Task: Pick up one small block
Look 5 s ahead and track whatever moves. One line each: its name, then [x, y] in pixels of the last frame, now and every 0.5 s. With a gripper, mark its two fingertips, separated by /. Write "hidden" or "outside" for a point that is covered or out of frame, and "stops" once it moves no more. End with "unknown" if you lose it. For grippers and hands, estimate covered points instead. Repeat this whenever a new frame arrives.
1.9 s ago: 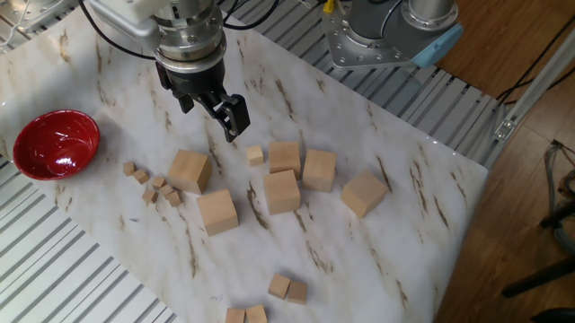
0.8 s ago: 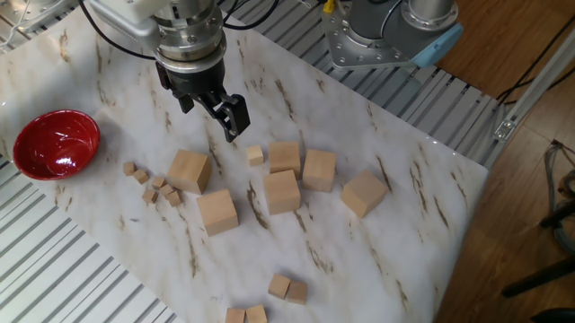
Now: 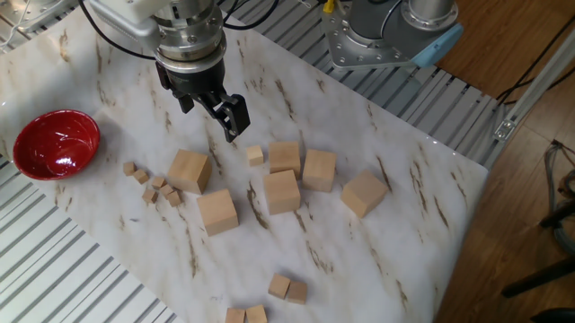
gripper: [215, 127]/[209, 122] [219, 141]/[218, 141] [219, 147]/[219, 147] [218, 147]/[218, 147] [216, 147]/[215, 147] [215, 148]/[214, 148] [214, 149]/[214, 148] [209, 145]/[208, 144] [198, 145]/[198, 145] [192, 141]/[192, 141] [194, 141]/[194, 141]

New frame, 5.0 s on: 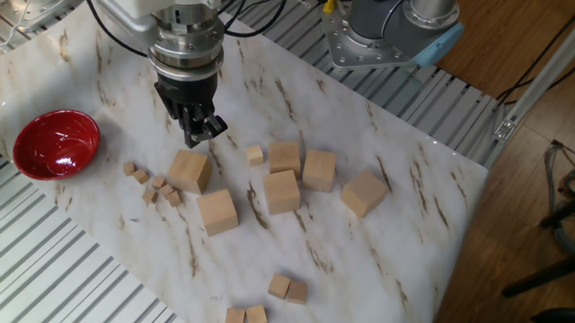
gripper: [194, 141]/[194, 141] [182, 148]/[182, 147] [152, 167]/[152, 166] [161, 188]/[161, 188] [177, 196]/[167, 197] [178, 201]/[160, 207] [180, 200]/[155, 209] [181, 199]/[159, 207] [190, 194]/[168, 202] [187, 197]/[169, 203] [172, 198]/[161, 202]

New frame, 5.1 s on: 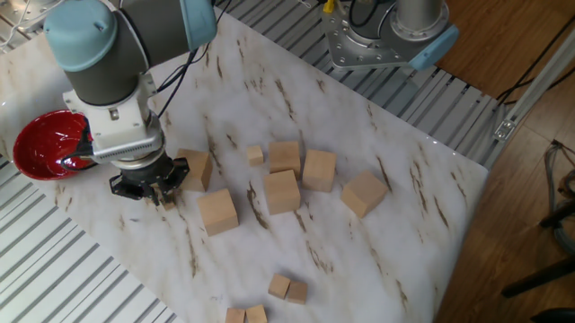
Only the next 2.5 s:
small wooden block: [167, 202] [166, 202] [166, 202] [164, 205] [152, 187] [136, 165]
gripper: [171, 198]/[158, 202] [177, 197]/[157, 204] [179, 205]/[161, 211] [170, 210]/[165, 212] [159, 199]/[155, 200] [142, 177]/[140, 177]

